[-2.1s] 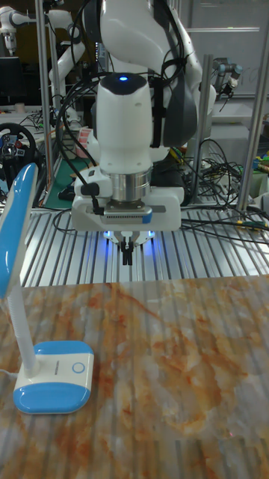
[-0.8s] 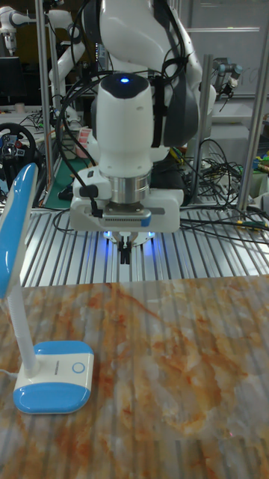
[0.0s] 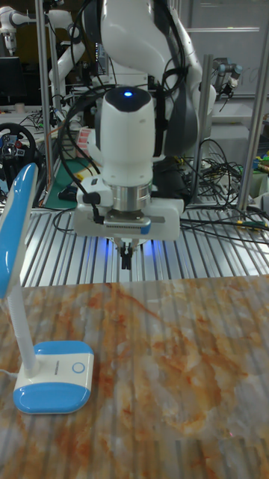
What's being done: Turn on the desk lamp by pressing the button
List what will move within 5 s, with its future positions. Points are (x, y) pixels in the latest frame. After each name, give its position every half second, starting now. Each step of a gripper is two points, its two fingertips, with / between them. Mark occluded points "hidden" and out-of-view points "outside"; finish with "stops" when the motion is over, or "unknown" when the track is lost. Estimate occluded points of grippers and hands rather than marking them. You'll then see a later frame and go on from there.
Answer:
robot gripper: (124, 269)/(129, 269) (115, 278)/(119, 278) (109, 284)/(114, 284) (110, 283)/(114, 284) (110, 283)/(115, 284) (105, 285)/(109, 286) (96, 289)/(100, 290) (94, 290)/(99, 291) (97, 290)/(101, 291) (101, 290)/(105, 292) (105, 290)/(109, 292)

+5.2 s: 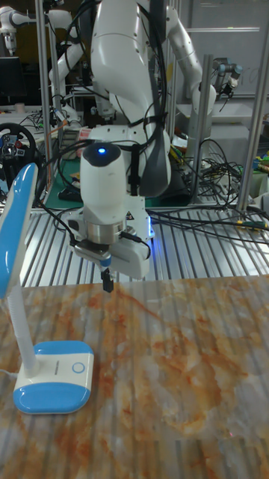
robot gripper: (106, 290)/(110, 292) (110, 296)/(113, 298) (113, 302)/(117, 304) (117, 308)/(120, 311) (120, 314)/(123, 317) (123, 318)/(125, 320) stops

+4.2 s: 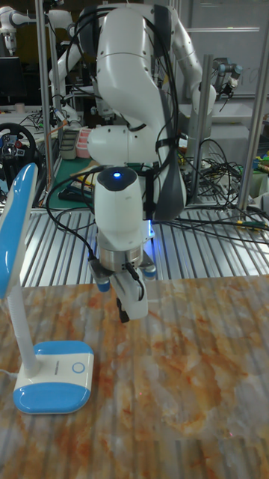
robot gripper: (123, 319)/(125, 322) (123, 318)/(125, 321) (123, 318)/(125, 321) (122, 317)/(125, 322) (120, 313)/(127, 326) (118, 306)/(130, 334) (117, 306)/(130, 334) stops

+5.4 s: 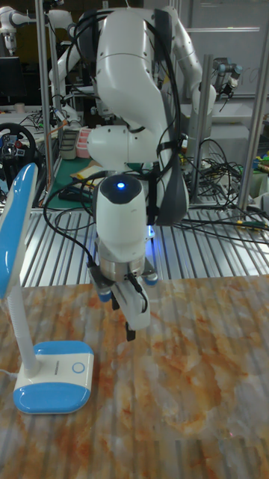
robot gripper: (116, 309)/(131, 339) (115, 317)/(126, 349) (114, 324)/(121, 359) (110, 326)/(115, 362) (106, 328)/(108, 364) (102, 329)/(102, 365) (96, 329)/(95, 366) (90, 330)/(87, 367) (88, 328)/(83, 365) (87, 326)/(81, 362) (87, 324)/(82, 360)

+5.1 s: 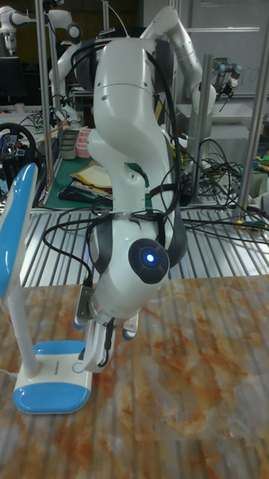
robot gripper: (87, 324)/(82, 359) (87, 325)/(81, 361) (86, 327)/(80, 363) (84, 329)/(78, 366) (82, 332)/(76, 369) (84, 330)/(78, 366) stops

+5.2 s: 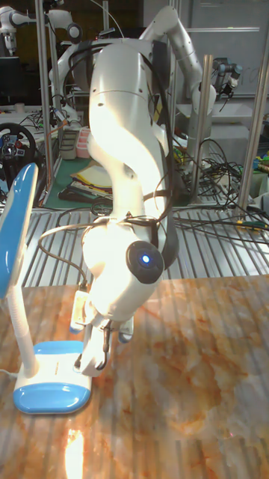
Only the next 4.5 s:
robot gripper: (84, 330)/(78, 366) (86, 326)/(81, 363) (88, 323)/(84, 359) (90, 321)/(89, 357) (94, 317)/(96, 352) (98, 311)/(106, 344) (97, 311)/(106, 345) (96, 309)/(109, 345) (94, 308)/(111, 346) (94, 309)/(112, 346)

